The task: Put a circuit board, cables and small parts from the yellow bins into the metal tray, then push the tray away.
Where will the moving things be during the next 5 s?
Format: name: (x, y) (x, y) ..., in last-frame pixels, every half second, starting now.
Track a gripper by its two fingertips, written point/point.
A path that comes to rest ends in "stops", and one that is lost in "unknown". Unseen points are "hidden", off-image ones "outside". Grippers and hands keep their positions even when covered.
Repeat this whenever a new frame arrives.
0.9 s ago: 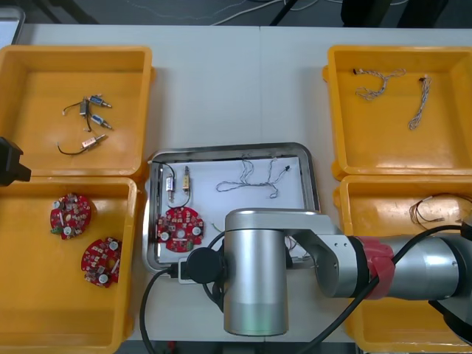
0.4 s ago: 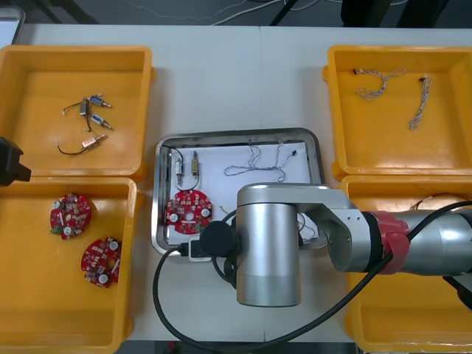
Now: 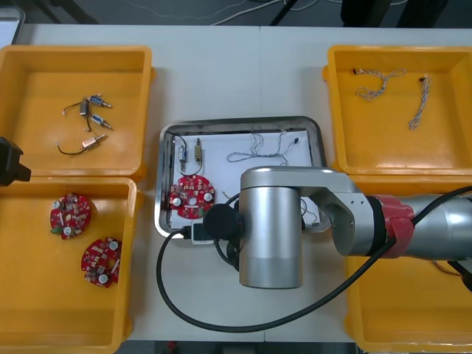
metal tray: (242, 176) (244, 155) (243, 137) (239, 116) (237, 100) (235, 82) (233, 74) (231, 68) stops
robot's right gripper: (249, 235)/(249, 228) (251, 211)/(251, 204) (246, 193)/(246, 187) (243, 170)/(243, 164) (242, 150)/(242, 144) (238, 129)/(238, 124) (236, 118)/(236, 112) (236, 111)/(236, 105) (237, 120)/(236, 97) (230, 121)/(228, 97) (264, 112)/(265, 86)

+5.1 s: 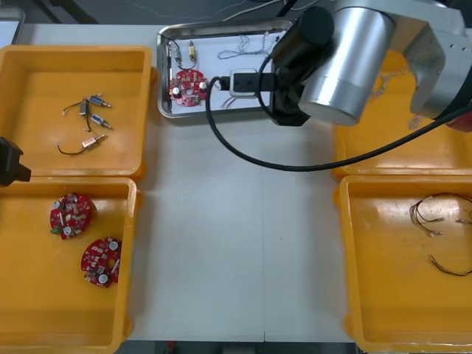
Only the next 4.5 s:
robot's right gripper: (276, 110)/(278, 84) (324, 103)/(330, 78) (367, 115)/(381, 94) (408, 139)/(430, 126) (443, 161)/(471, 158) (459, 185)/outside (463, 190)/outside stops

